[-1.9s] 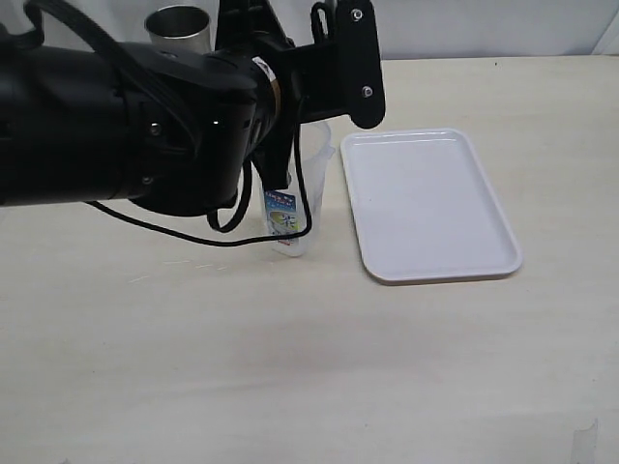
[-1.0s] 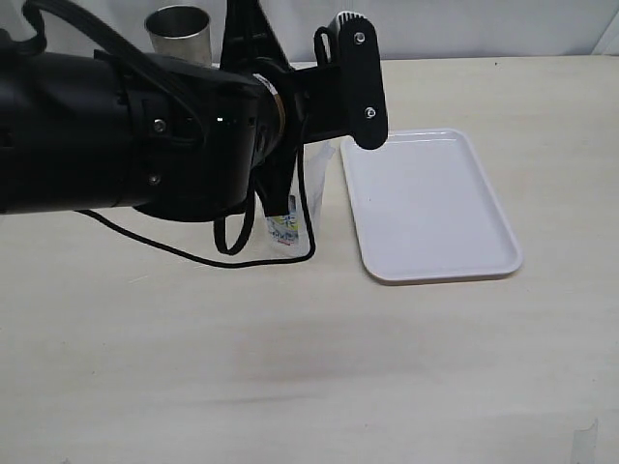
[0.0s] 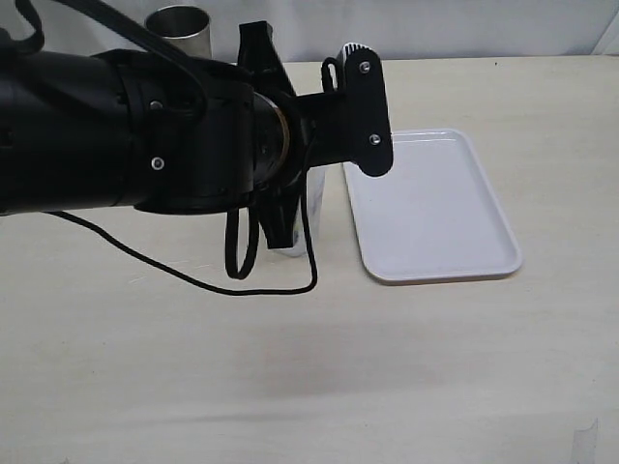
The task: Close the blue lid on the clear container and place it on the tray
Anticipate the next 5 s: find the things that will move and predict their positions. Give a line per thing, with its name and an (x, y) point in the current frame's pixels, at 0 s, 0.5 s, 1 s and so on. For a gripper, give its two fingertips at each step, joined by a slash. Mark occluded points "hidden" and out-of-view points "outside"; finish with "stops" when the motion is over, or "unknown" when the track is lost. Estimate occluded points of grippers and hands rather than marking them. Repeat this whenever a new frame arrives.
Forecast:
robot's left gripper: (296, 143)/(296, 146) (294, 151)/(294, 154) (293, 161)/(293, 164) (293, 162)/(293, 165) (293, 162)/(292, 166) (293, 162)/(292, 166) (288, 163)/(288, 166) (295, 160)/(295, 164) (293, 164)/(293, 167) stops

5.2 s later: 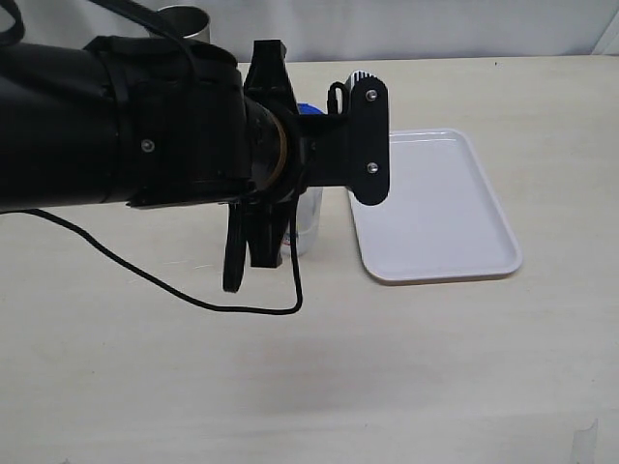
robot's left gripper: (295, 164)/(295, 172) (289, 144)/(289, 193) (225, 137)/(225, 210) (138, 18)/(138, 18) (159, 14)/(159, 14) (182, 126)/(182, 126) (198, 144)/(198, 144) (219, 168)/(219, 168) (219, 171)/(219, 171) (218, 161)/(218, 161) (217, 159)/(217, 159)
robot's right gripper: outside outside outside outside outside outside outside (576, 3)/(580, 3) (413, 81)/(415, 79) (358, 113)/(360, 111) (340, 126)/(342, 124)

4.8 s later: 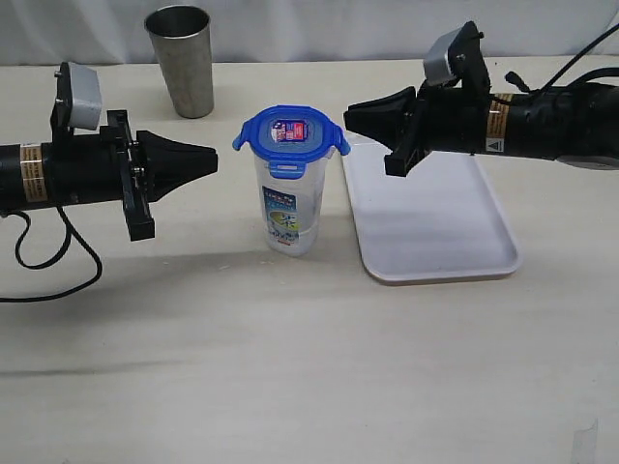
robot's right gripper: (344, 122)/(345, 120) (336, 131)/(338, 128) (336, 137)/(337, 135) (335, 151)/(336, 149) (334, 151)/(335, 149) (338, 129)/(339, 127) (343, 136)/(344, 133) (340, 141)/(342, 139) (339, 142)/(340, 140) (339, 141)/(340, 139) (339, 134)/(341, 132)

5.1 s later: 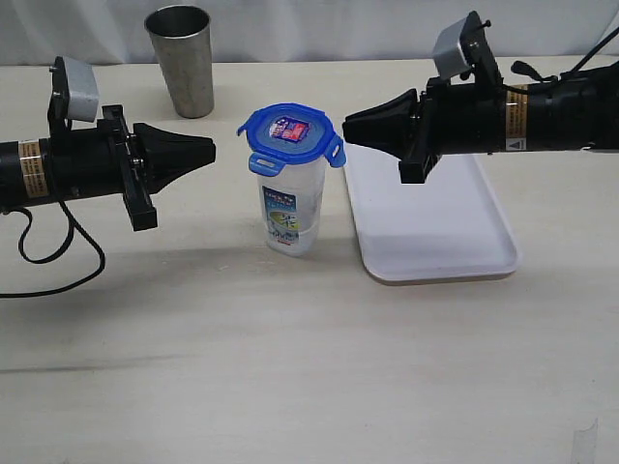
robot's left gripper: (215, 150)/(215, 150) (215, 150)/(215, 150) (215, 150)/(215, 150) (215, 150)/(215, 150) (215, 150)/(215, 150) (214, 145)/(214, 145) (202, 95)/(202, 95) (232, 91)/(232, 91) (237, 104)/(237, 104) (244, 114)/(244, 114) (229, 105)/(229, 105)
robot's right gripper: (341, 132)/(343, 130) (338, 141)/(339, 139) (336, 143)/(337, 141) (335, 147)/(336, 145) (335, 148)/(336, 146) (392, 107)/(395, 105) (383, 72)/(385, 70) (383, 74)/(385, 72) (383, 74)/(385, 72) (383, 73)/(385, 71) (354, 95)/(357, 92)

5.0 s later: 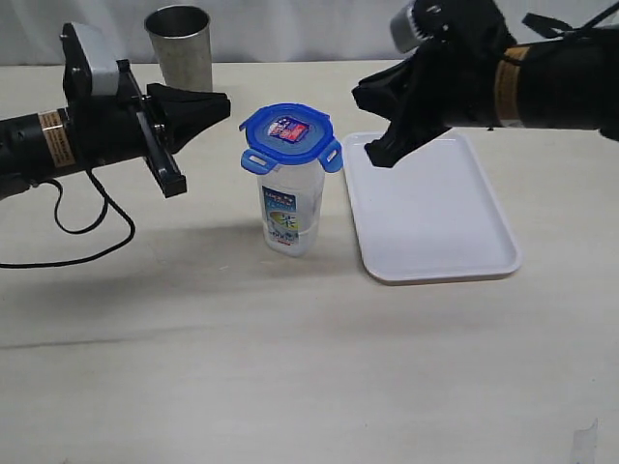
robot's left gripper: (229, 105)/(229, 105) (195, 98)/(195, 98) (201, 120)/(201, 120) (202, 118)/(202, 118) (203, 117)/(203, 117) (206, 121)/(206, 121) (205, 123)/(208, 126) (220, 149)/(243, 192) (253, 171)/(277, 220) (267, 164)/(294, 214) (264, 155)/(298, 218)
robot's right gripper: (354, 95)/(357, 92) outside (280, 82)/(284, 79) (281, 127)/(284, 124) (288, 129)/(291, 127) stops

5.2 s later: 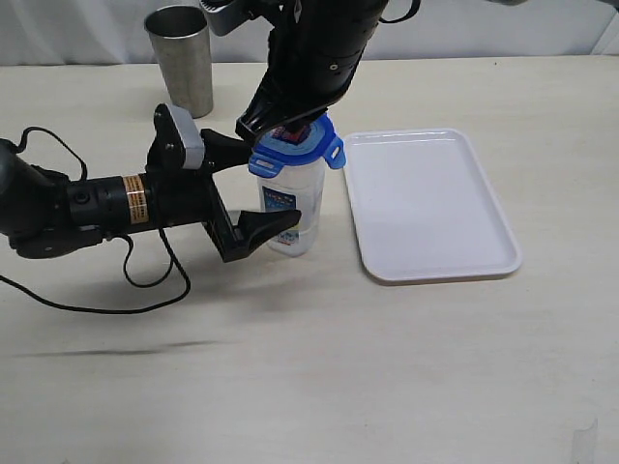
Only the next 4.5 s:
robot's left gripper: (265, 153)/(299, 216) (289, 166)/(321, 228) (299, 170)/(330, 235) (294, 159)/(329, 221) (298, 167)/(324, 213) (299, 171)/(325, 216) stops
robot's right gripper: (285, 132)/(288, 129) (285, 132)/(288, 129) (285, 132)/(288, 129) (284, 132)/(287, 130) (283, 133)/(285, 131) (281, 131)/(284, 129) (271, 124)/(287, 109) (246, 155)/(265, 132) (254, 171)/(271, 144) (260, 178)/(275, 152)

